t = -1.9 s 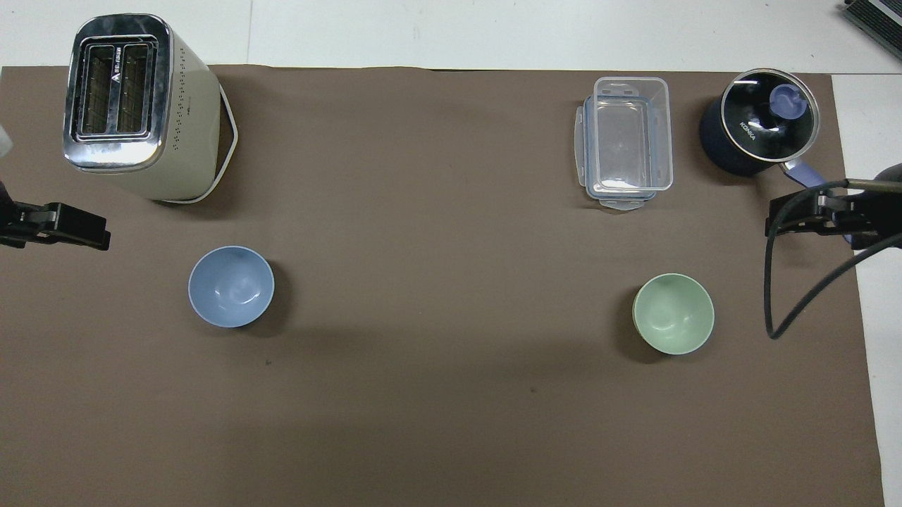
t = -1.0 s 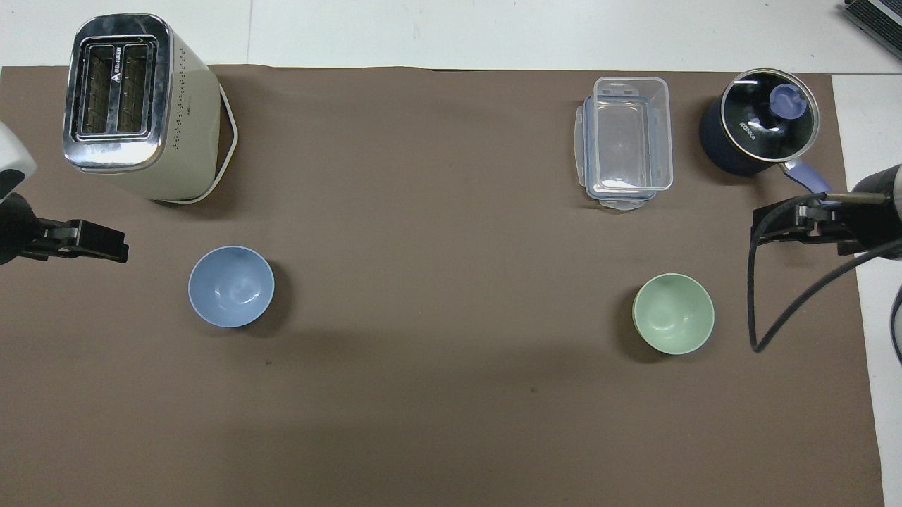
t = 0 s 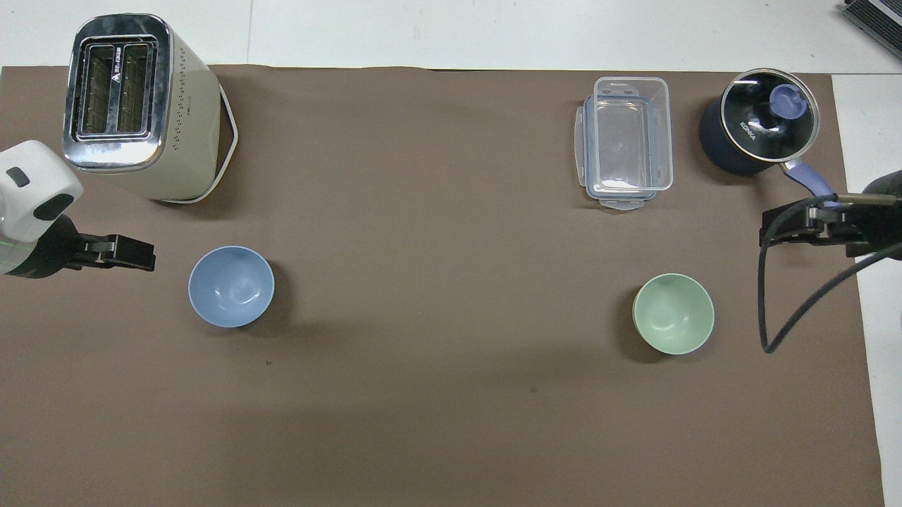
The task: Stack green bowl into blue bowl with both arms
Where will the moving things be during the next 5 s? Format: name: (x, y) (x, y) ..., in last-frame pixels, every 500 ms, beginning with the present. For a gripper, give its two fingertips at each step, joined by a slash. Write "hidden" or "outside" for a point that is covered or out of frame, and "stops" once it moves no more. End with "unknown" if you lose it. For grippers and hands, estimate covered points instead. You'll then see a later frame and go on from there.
blue bowl: (231, 286) (231, 286) (231, 286) (231, 286) (232, 286) (245, 283) (248, 279) (240, 257) (260, 252) (303, 257) (367, 280)
robot's left gripper: (161, 264)/(95, 263) (192, 263)/(132, 267) (227, 264)/(173, 270) (239, 282)/(188, 288) (234, 284)/(195, 289) (217, 285)/(213, 285) (213, 280)/(210, 280) (207, 263)/(204, 264) (216, 259)/(212, 259) (295, 270)/(292, 271) (367, 300)/(363, 300)

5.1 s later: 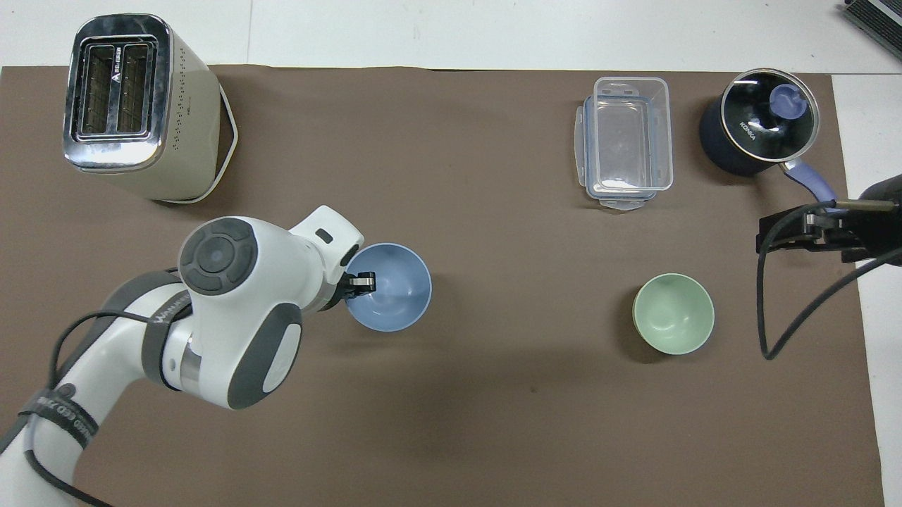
blue bowl: (386, 287) (438, 313) stops
robot's left gripper: (383, 307)/(380, 307) (405, 314)/(402, 314) (425, 314)/(397, 314) (400, 281)/(348, 287) (324, 239)/(271, 251) (199, 229)/(141, 233) (136, 223)/(70, 222) (81, 229)/(2, 226) (74, 233)/outside stops
robot's right gripper: (843, 253)/(762, 245) (846, 253)/(764, 245) (849, 253)/(767, 244) (851, 253)/(770, 244) (828, 260)/(755, 256) (794, 287)/(733, 287) (755, 306)/(700, 306) (739, 303)/(688, 305) (728, 308)/(687, 311) (707, 310)/(705, 311) (692, 302)/(690, 302)

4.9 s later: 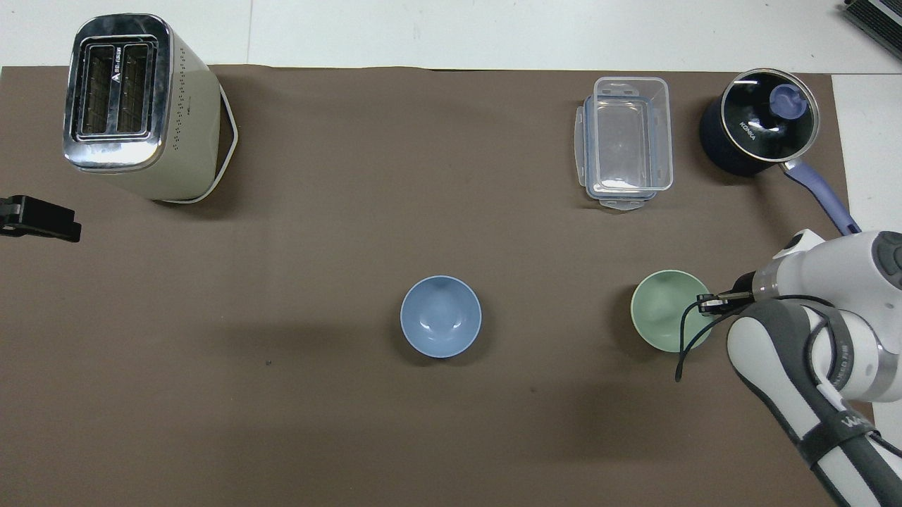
green bowl: (672, 310) (619, 303) (513, 297) (459, 310) (445, 313) stops
robot's right gripper: (700, 304)/(697, 305) (631, 301)/(629, 301) (540, 302)/(538, 302) (494, 320)/(492, 320) (483, 320)/(481, 320) (480, 319)/(478, 319) (480, 319)/(478, 318) (481, 323)/(479, 323) (484, 324)/(481, 324) (486, 322)/(477, 321) (551, 287)/(500, 279)

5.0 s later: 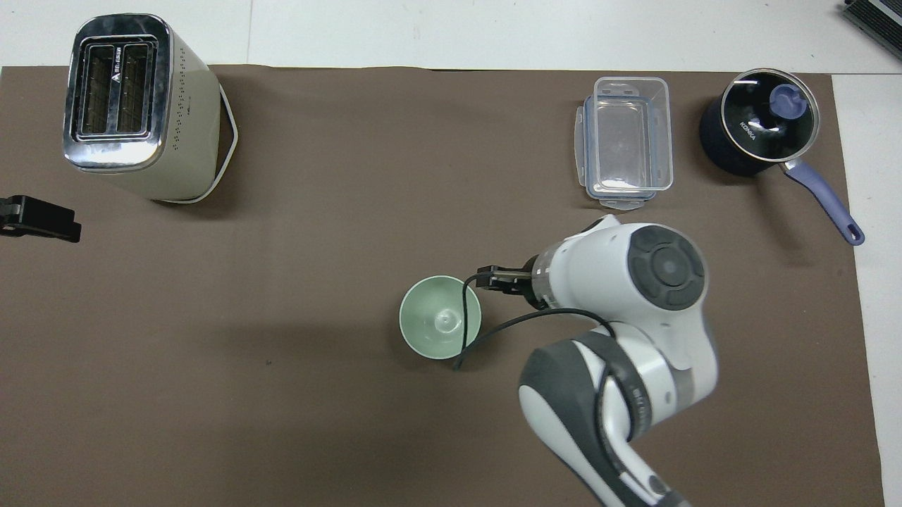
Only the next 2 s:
robot's right gripper: (551, 287)/(500, 279) (727, 244)/(666, 227) (854, 233)/(774, 212) (854, 222)/(772, 206) (842, 248)/(761, 233)

